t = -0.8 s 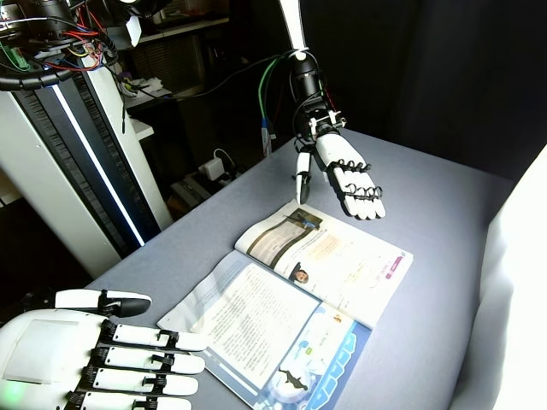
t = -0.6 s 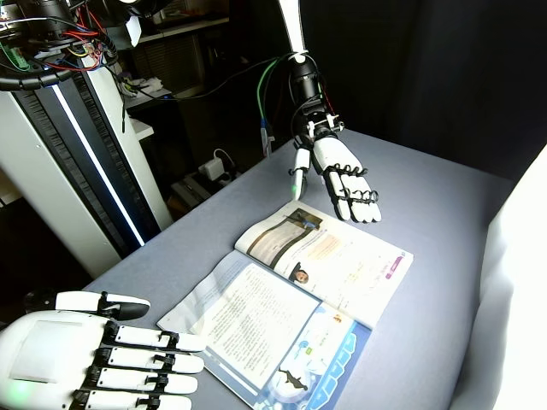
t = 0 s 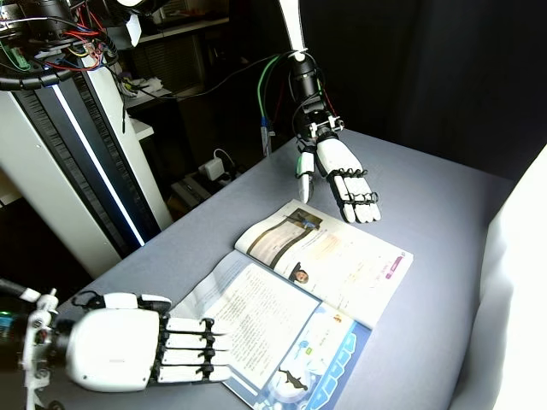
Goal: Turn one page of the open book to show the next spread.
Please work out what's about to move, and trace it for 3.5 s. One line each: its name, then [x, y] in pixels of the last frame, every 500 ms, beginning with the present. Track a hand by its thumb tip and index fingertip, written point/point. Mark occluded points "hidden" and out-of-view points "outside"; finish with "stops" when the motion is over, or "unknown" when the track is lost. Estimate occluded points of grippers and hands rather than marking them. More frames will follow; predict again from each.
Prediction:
printed book page: [266, 333] [273, 324] [289, 286] [307, 256] [323, 251] [324, 257] stops
left robot hand: [172, 304]/[231, 327] [186, 304]/[240, 327] [231, 261]/[283, 270] [263, 208]/[311, 202] [260, 156]/[302, 138] [246, 162]/[284, 150] [219, 191]/[261, 190] [170, 266]/[230, 284]
right robot hand: [304, 203]/[350, 222] [303, 203]/[350, 224] [298, 199]/[350, 223] [297, 197]/[350, 222] [306, 195]/[353, 215] [312, 185]/[363, 196] [314, 177]/[369, 180] [306, 173]/[364, 170]

